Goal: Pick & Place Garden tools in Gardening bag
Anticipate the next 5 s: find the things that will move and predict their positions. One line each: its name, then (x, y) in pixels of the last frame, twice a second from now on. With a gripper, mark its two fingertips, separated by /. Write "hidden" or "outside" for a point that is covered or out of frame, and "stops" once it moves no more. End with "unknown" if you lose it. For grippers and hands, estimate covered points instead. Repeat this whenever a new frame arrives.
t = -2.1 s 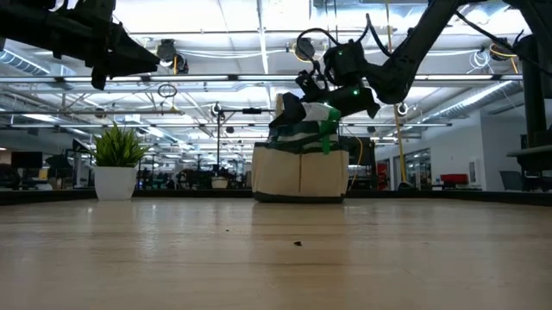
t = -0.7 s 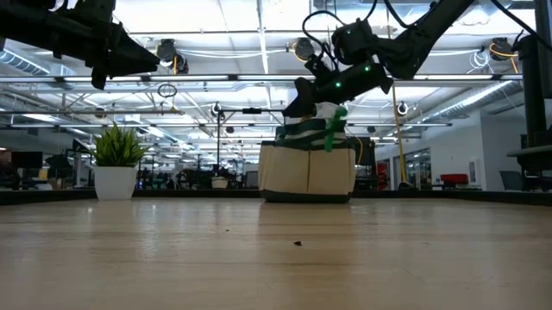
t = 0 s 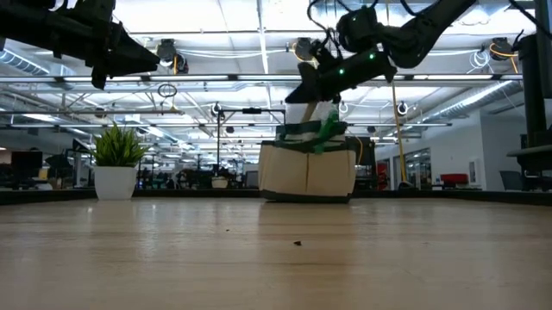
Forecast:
beige and green gardening bag: (307, 162) (315, 162) (321, 161) (325, 161) (327, 160) stops
white and green spray bottle: (322, 146) (337, 146) (350, 146) (356, 146) (360, 146) stops
wooden-handled garden tool: (297, 140) (298, 141) (304, 146) hidden hidden hidden hidden (305, 149) (305, 149) hidden hidden
robot's right gripper: (286, 104)/(287, 104) (287, 102)/(288, 103) (293, 113)/(294, 114) (297, 124)/(298, 125) (292, 135)/(294, 135) (288, 131)/(296, 135) (283, 111)/(295, 116) (292, 89)/(296, 92) (293, 103)/(293, 103) (301, 116)/(301, 116) (313, 117)/(313, 117)

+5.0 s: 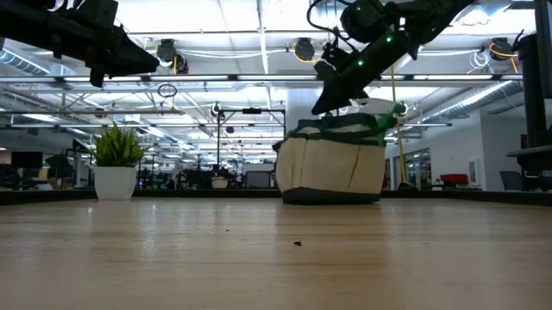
robot's left gripper: (157, 68)/(159, 63) (157, 68)/(159, 63) (158, 65)/(160, 59) (159, 65)/(160, 59) (160, 64)/(160, 58) (159, 64)/(160, 59) (161, 67)/(162, 61) (148, 47)/(148, 40) (137, 57)/(136, 50) (144, 83)/(143, 77) (143, 94)/(142, 89)
robot's right gripper: (313, 117)/(313, 117) (322, 104)/(322, 104) (320, 77)/(320, 77) (370, 65)/(371, 65) (393, 51)/(393, 51) (409, 60)/(409, 60) (420, 65)/(420, 65) (421, 75)/(421, 75) (424, 68)/(424, 68) (425, 97)/(425, 97) (427, 108)/(427, 108)

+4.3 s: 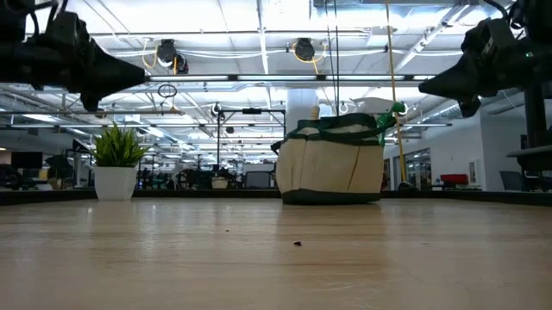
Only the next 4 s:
robot's left gripper: (144, 77)/(143, 71) (143, 94)/(142, 88) stops
robot's right gripper: (419, 85)/(419, 86) (429, 98)/(429, 98) (425, 114)/(425, 114) stops

